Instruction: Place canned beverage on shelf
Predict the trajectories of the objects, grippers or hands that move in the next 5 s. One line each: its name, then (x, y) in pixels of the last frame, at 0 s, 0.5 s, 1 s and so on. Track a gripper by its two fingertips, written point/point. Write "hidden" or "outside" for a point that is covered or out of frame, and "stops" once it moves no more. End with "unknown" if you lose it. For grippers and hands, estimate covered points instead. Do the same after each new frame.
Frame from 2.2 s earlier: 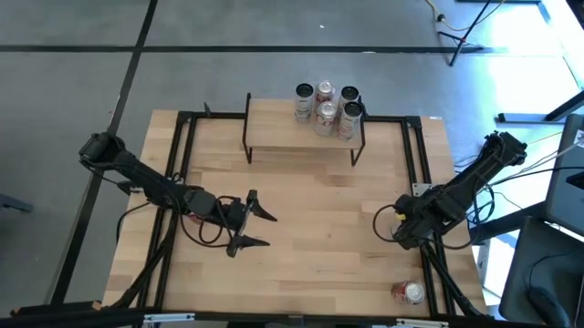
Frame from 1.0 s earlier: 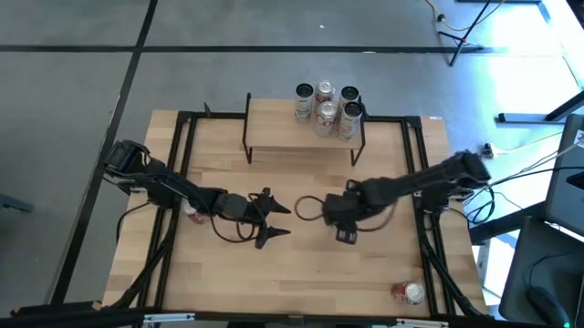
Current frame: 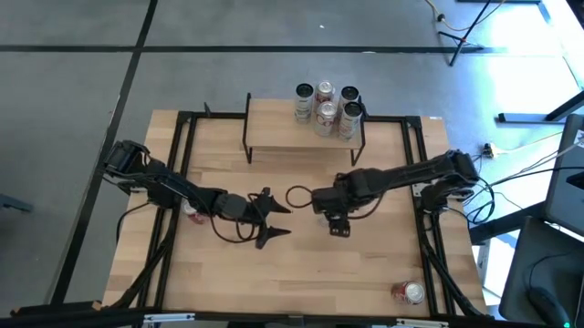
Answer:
silver can with black lid: (327, 215) (329, 214) (330, 215) (330, 214) (330, 215) (329, 213) (329, 218) (329, 218) (330, 218) (328, 220) (308, 172)
robot's left gripper: (292, 213)/(291, 231) (305, 206)/(306, 225) (328, 201)/(336, 219) (331, 197)/(338, 215) (334, 201)/(340, 220) (335, 200)/(341, 218) (335, 203)/(341, 223) (332, 201)/(339, 225) (333, 203)/(339, 226) (335, 209)/(337, 222) (315, 160)/(318, 175)
robot's right gripper: (334, 222)/(337, 201) (354, 210)/(361, 189) (362, 193)/(371, 175) (355, 190)/(367, 172) stops

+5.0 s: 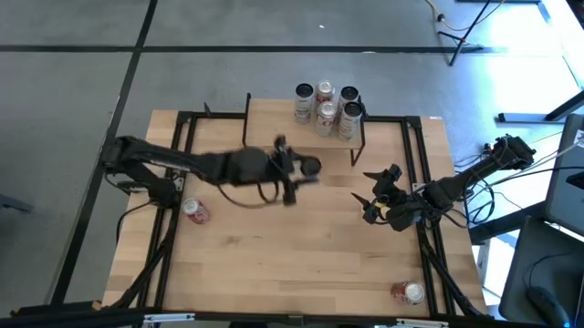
silver can with black lid: (308, 172) (302, 128) (302, 124) stops
robot's left gripper: (315, 160)/(318, 175) (306, 118)/(309, 131) (304, 109)/(308, 120) (304, 107)/(308, 121) (304, 103)/(310, 120) (300, 99)/(304, 117) (279, 154)/(285, 174) (226, 176)/(239, 190) (192, 196)/(208, 205) (179, 201)/(196, 210) (184, 204)/(199, 215)
robot's right gripper: (352, 193)/(363, 175) (352, 192)/(363, 174) (351, 179)/(364, 163) (352, 175)/(364, 159) (352, 176)/(364, 159) (352, 176)/(364, 159) (349, 176)/(361, 159) (344, 187)/(353, 169) (346, 201)/(354, 184) stops

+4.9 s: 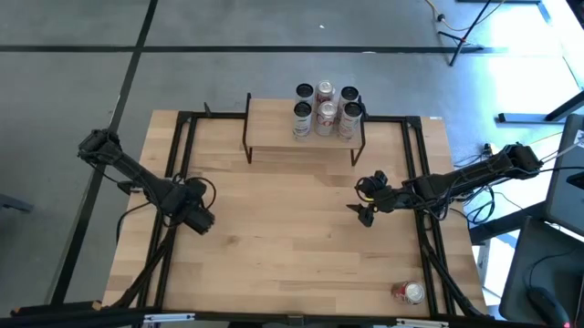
red soda can: hidden hidden hidden (214, 205) (238, 205) (268, 209) (282, 211) (281, 209) (281, 207) (280, 188) (279, 152)
robot's left gripper: (183, 203)/(199, 214) (189, 204)/(200, 215) (193, 204)/(205, 218) (201, 203)/(210, 215) (225, 196)/(232, 209) (264, 200)/(267, 215) (274, 200)/(276, 215) (277, 197)/(279, 212) (280, 193)/(283, 209) (279, 180)/(282, 195) (278, 139)/(281, 154)
robot's right gripper: (347, 205)/(354, 189) (347, 204)/(354, 188) (347, 205)/(354, 188) (346, 203)/(352, 185) (336, 202)/(340, 182) (318, 208)/(318, 198) (301, 209)/(301, 209) (297, 212)/(297, 211) (293, 211)/(293, 211) (311, 210)/(311, 209) (323, 215)/(323, 214)

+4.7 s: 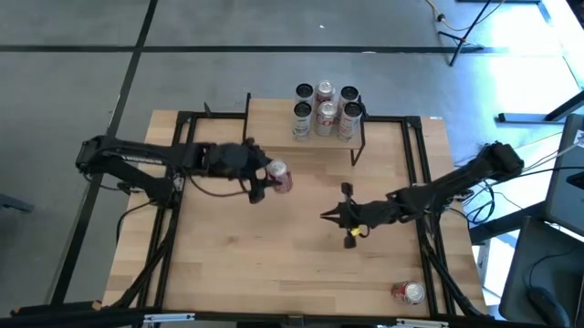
red soda can: (279, 177) (278, 135) (279, 128) (280, 121) (280, 115) stops
robot's left gripper: (277, 165)/(281, 180) (275, 121)/(278, 137) (275, 107)/(277, 119) (277, 104)/(279, 118) (280, 96)/(283, 114) (291, 92)/(291, 113) (308, 163)/(304, 187) (311, 206)/(309, 229) (315, 247)/(312, 271) (308, 264)/(303, 289) (307, 266)/(301, 290)
robot's right gripper: (320, 216)/(320, 215) (323, 207)/(323, 206) (323, 188)/(323, 187) (323, 182)/(323, 181) (323, 183)/(323, 182) (321, 182)/(321, 181) (334, 189)/(334, 188) (353, 223)/(353, 222) (373, 259)/(373, 259) (370, 288)/(370, 288) (395, 272)/(398, 262)

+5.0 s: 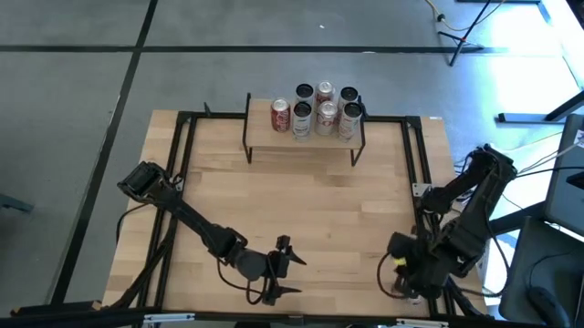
red soda can: (408, 292) (408, 292) (408, 292) (406, 292) hidden (338, 249) hidden (320, 213) stops
robot's left gripper: (307, 266)/(301, 290) (306, 268)/(300, 292) (306, 268)/(300, 292) (306, 268)/(300, 292) (306, 267)/(301, 291) (300, 259)/(299, 281) (306, 259)/(304, 281) (308, 256)/(306, 278) (310, 257)/(309, 279) (314, 239)/(316, 260) (316, 207)/(326, 227)
robot's right gripper: (395, 272)/(398, 262) (409, 292)/(421, 270) (411, 304)/(421, 280) (408, 304)/(417, 281) (394, 297)/(399, 279) (345, 260)/(346, 241) (328, 221)/(329, 204) (327, 223)/(327, 204) (339, 221)/(339, 203) (352, 215)/(353, 196) (349, 201)/(353, 183)

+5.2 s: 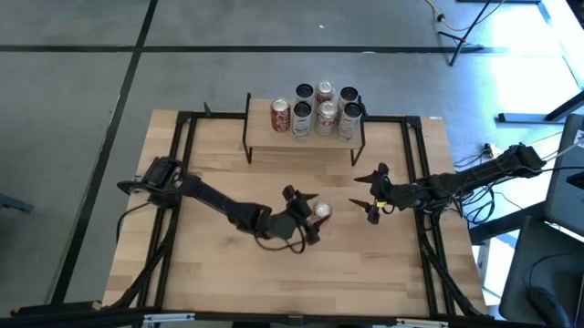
red soda can: (320, 214) (320, 214) (321, 217) (317, 212) (294, 179) (283, 141) (280, 132) (279, 130) stops
robot's left gripper: (319, 196)/(329, 216) (321, 199)/(330, 217) (322, 202)/(331, 220) (323, 209)/(329, 224) (290, 158)/(302, 173) (275, 124)/(288, 135) (277, 117)/(289, 128) (275, 115)/(289, 126) (274, 111)/(289, 125) (260, 131)/(270, 148) (275, 193)/(275, 195)

